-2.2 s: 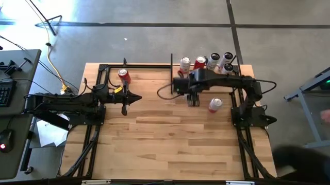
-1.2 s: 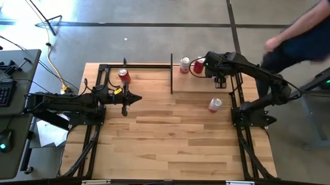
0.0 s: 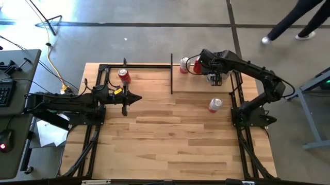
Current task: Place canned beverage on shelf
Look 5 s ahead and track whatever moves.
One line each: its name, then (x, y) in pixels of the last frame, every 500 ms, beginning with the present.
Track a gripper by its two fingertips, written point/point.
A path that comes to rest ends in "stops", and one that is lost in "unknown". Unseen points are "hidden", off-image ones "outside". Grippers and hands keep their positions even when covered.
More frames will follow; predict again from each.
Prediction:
robot's left gripper: (142, 98)/(142, 98) (142, 98)/(142, 98) (142, 98)/(142, 98) (142, 99)/(142, 99) (143, 97)/(143, 97) (128, 84)/(128, 84) (122, 70)/(125, 75) (116, 67)/(121, 74) (120, 67)/(125, 73) stops
robot's right gripper: (215, 76)/(215, 66) (215, 73)/(216, 63) (217, 76)/(219, 70) (218, 76)/(219, 75) (216, 73)/(216, 73) (201, 77)/(201, 77) (194, 88)/(194, 88) (193, 91)/(193, 91) (193, 91)/(193, 91) (187, 100)/(187, 100) (184, 106)/(184, 106)

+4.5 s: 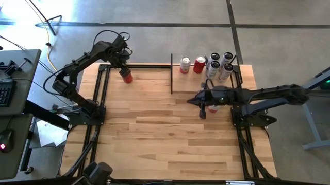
red soda can: (126, 76) (126, 76) (126, 76) (126, 75) (125, 75) (126, 77) (126, 79) (133, 86) (146, 97) (158, 105) (166, 106)
robot's left gripper: (120, 66)/(125, 72) (121, 68)/(127, 74) (122, 68)/(128, 74) (121, 66)/(126, 73) (121, 66)/(127, 72) (122, 67)/(128, 73) (122, 69)/(127, 73) (125, 72)/(130, 76) (141, 85)/(145, 90) (154, 97)/(158, 103) (165, 97)/(168, 104)
robot's right gripper: (187, 100)/(187, 100) (184, 106)/(184, 106) (183, 107)/(183, 107) (183, 107)/(183, 107) (183, 107)/(183, 107) (183, 107)/(183, 107) (183, 107)/(183, 107) (183, 107)/(183, 107) (184, 110)/(184, 110) stops

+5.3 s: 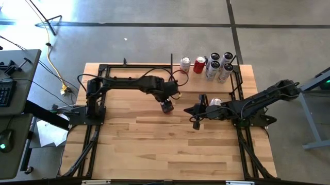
red soda can: (167, 106) (167, 107) (167, 107) (167, 107) (163, 106) (164, 107) (165, 107) (171, 103) (177, 99) (189, 88) (199, 80)
robot's left gripper: (165, 98)/(168, 105) (165, 98)/(168, 108) (159, 95)/(161, 103) (151, 99)/(152, 101) (154, 99)/(154, 100) (160, 102)/(160, 102) (162, 103)/(162, 103) (161, 103)/(161, 103) (154, 103)/(154, 103) stops
robot's right gripper: (184, 110)/(184, 110) (184, 110)/(184, 110) (184, 112)/(185, 109) (171, 115)/(175, 105) (164, 110)/(169, 102) (163, 109)/(168, 100) (162, 108)/(167, 100) (162, 109)/(166, 101) (173, 102)/(176, 93) (194, 86)/(198, 78) (197, 80)/(202, 73)

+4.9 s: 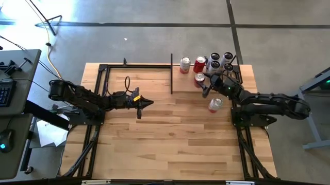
robot's right gripper: (197, 81)/(202, 74) (196, 80)/(201, 73) (196, 79)/(203, 71) (197, 78)/(203, 70) (198, 87)/(199, 84) (203, 79)/(204, 79) (199, 82)/(200, 82) (197, 83)/(197, 83) (198, 80)/(198, 80) (197, 83)/(197, 82) (198, 79)/(198, 78)

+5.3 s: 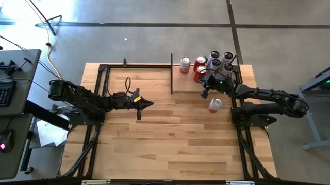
robot's right gripper: (198, 80)/(198, 80) (200, 76)/(200, 75) (198, 80)/(198, 80) (212, 99)/(215, 95) (215, 99)/(224, 95) (213, 100)/(223, 95) (213, 100)/(222, 95) (214, 105)/(222, 100) (209, 107)/(216, 102) (195, 101)/(199, 94) (184, 83)/(185, 74)

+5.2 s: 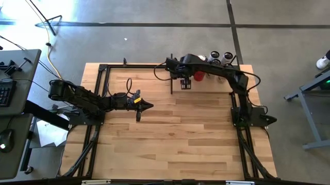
robot's right gripper: (185, 80)/(185, 72) (183, 79)/(182, 70) (183, 79)/(182, 70) (183, 79)/(182, 70) (185, 80)/(183, 70) (184, 78)/(183, 68) (181, 82)/(183, 71) (182, 84)/(182, 83) (185, 80)/(185, 80) (187, 77)/(187, 77) (182, 92)/(182, 92)

